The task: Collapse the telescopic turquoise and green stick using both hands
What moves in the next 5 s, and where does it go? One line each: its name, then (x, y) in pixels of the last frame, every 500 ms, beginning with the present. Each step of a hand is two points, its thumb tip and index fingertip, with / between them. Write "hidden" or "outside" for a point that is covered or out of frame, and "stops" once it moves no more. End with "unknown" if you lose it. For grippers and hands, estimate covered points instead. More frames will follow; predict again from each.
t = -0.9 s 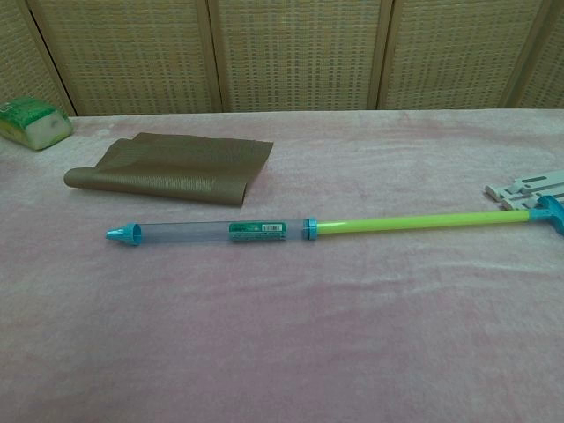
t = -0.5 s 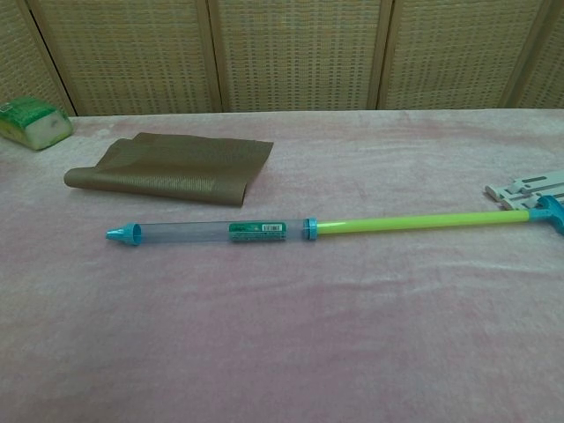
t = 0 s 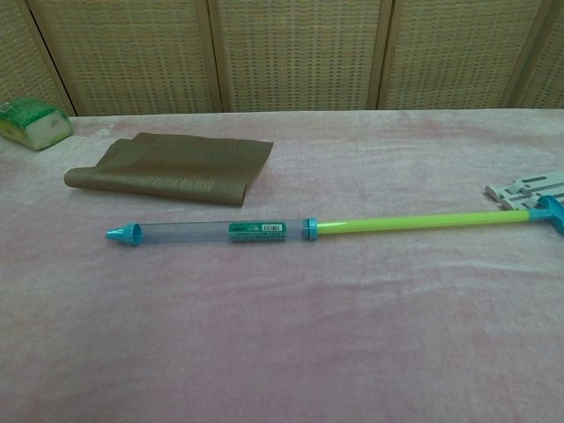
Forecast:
turquoise and green telescopic stick: (337, 227) (337, 227) (337, 227) (337, 227) (341, 225) (350, 226) (342, 200) (341, 171) (336, 158) stops
left robot hand: outside outside outside outside outside outside outside outside (0, 160)/(25, 117) (67, 163)/(93, 124) (88, 182)/(112, 148)
right robot hand: outside outside (562, 201)/(553, 173) (556, 211)/(546, 185) (550, 230)/(544, 204) (546, 226)/(554, 212) (543, 197)/(552, 183) (556, 169)/(562, 157) (559, 157)/(562, 145) stops

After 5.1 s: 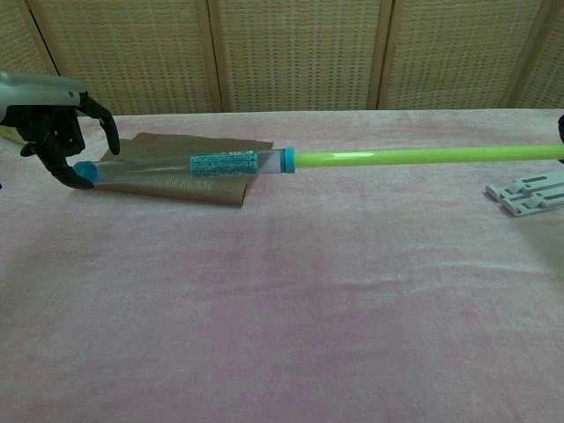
turquoise and green telescopic stick: (334, 159) (338, 156) (338, 157) (338, 160) (345, 167) (349, 175) (351, 174) (361, 189) (396, 254) (409, 276) (410, 278)
left robot hand: (92, 186)/(115, 152) (104, 181)/(119, 163) (114, 174)/(127, 158) (137, 173)/(150, 157) (175, 178)/(186, 162) (193, 184)/(203, 167) (200, 182)/(210, 164) (191, 191)/(213, 154) (127, 217)/(165, 142) (32, 211)/(77, 108) outside
right robot hand: (559, 160)/(562, 147) outside (554, 162)/(562, 148) (535, 164)/(548, 150) (508, 178)/(519, 163) (493, 187)/(503, 173) (481, 187)/(491, 172) (484, 195)/(482, 175) (549, 209)/(525, 159) outside outside

